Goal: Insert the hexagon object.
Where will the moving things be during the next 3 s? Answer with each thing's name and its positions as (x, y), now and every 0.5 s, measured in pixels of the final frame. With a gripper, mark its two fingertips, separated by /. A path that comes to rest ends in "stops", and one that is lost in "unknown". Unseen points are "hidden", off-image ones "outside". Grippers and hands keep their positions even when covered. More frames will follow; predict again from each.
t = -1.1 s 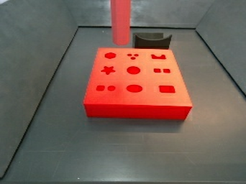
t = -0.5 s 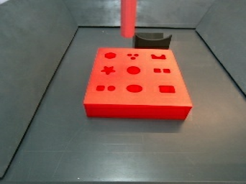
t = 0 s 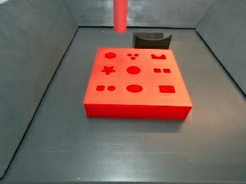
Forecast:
red hexagonal peg: (120, 15) (118, 18) (115, 23) (113, 27) (112, 28) (112, 30) (110, 39)
gripper: outside outside (124, 1)/(108, 1) (121, 9)/(106, 10) (120, 13)/(106, 13) (120, 15)/(106, 16) (115, 28)/(102, 29)

